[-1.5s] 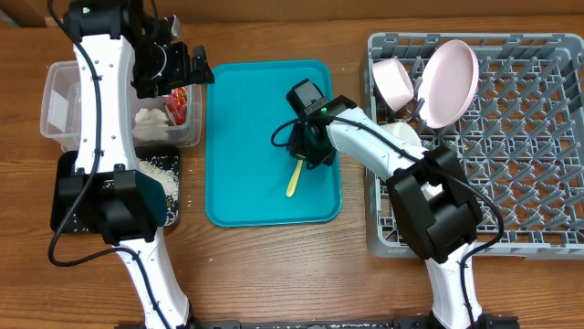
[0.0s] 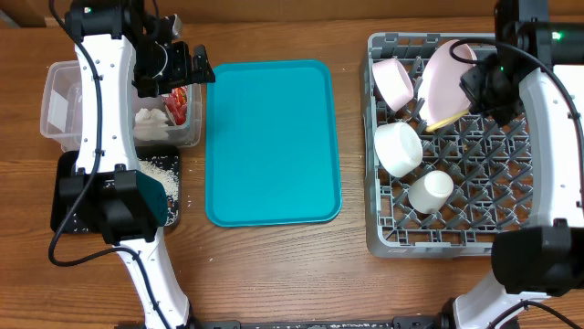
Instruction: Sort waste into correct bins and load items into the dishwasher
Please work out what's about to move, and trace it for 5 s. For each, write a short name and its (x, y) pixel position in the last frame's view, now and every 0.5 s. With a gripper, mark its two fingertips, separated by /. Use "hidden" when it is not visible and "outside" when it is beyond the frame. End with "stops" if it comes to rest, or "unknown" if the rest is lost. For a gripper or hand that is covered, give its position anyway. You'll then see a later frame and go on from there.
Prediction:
yellow plastic spoon: (458, 114) (454, 137) (451, 154) stops
robot's left gripper: (174, 91)/(214, 79) (174, 91)/(214, 79) (174, 91)/(214, 79) (174, 91)/(214, 79) (174, 91)/(214, 79) (174, 91)/(214, 79) (174, 91)/(214, 79) (174, 91)/(214, 79) (174, 91)/(214, 79) (147, 23)/(201, 23) (120, 78)/(184, 87)
robot's right gripper: (480, 111)/(480, 111) (468, 122)/(487, 145) (482, 97)/(528, 132) (548, 143)/outside (566, 182)/outside (461, 154)/(506, 164) (441, 179)/(482, 186) (432, 182)/(473, 186) stops

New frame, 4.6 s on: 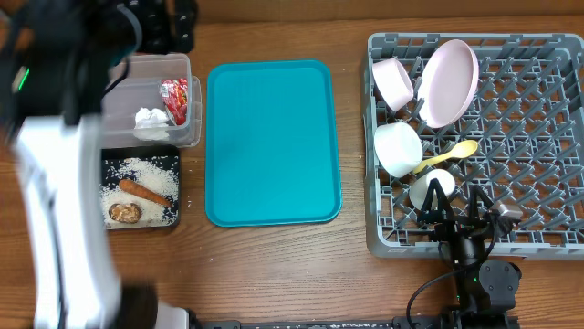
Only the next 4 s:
robot's left gripper: outside/(188, 4) (133, 110)/(192, 118) (149, 174)/(204, 179) (159, 192)/(208, 195) stops

